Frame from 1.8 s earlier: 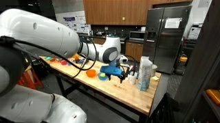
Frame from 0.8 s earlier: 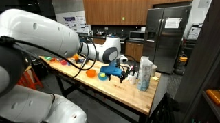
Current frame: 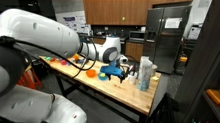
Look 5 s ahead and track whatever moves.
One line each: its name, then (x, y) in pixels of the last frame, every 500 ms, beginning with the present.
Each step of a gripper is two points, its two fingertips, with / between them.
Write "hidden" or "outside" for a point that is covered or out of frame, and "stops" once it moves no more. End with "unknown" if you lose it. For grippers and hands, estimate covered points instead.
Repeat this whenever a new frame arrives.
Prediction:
gripper: (121, 83)/(111, 80) (121, 83)/(111, 80) (121, 83)/(111, 80) (121, 83)/(111, 80) (121, 83)/(111, 80) (121, 83)/(111, 80) (121, 83)/(111, 80) (121, 83)/(111, 80) (121, 83)/(111, 80) (121, 83)/(110, 81) (118, 86)/(106, 86)

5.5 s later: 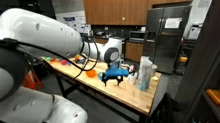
gripper: (117, 86)/(106, 86) (117, 86)/(106, 86) (117, 85)/(106, 87) (107, 78)/(98, 80) (97, 73)/(91, 75) (97, 73)/(91, 76) (97, 75)/(90, 78) (99, 76)/(93, 79) (100, 73)/(94, 77) (101, 77)/(95, 80) (101, 75)/(96, 79)

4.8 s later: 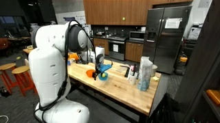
blue bowl: (103, 76) (103, 76) (103, 76) (103, 76) (103, 76) (103, 75) (103, 72) (102, 70) (98, 69) (96, 69) (95, 69)
small yellow object: (103, 75) (103, 75) (103, 75) (103, 75) (103, 75) (103, 74) (103, 72) (102, 69) (98, 68) (96, 68) (95, 68)
gripper: (101, 77)/(95, 80) (102, 74)/(97, 79) (102, 80)/(96, 84) (102, 79)/(98, 82) (100, 80)/(99, 80) (100, 78)/(99, 79) (101, 77)/(100, 77) (99, 73)/(99, 74) (95, 72)/(95, 72) (92, 72)/(92, 72) (91, 71)/(91, 72)

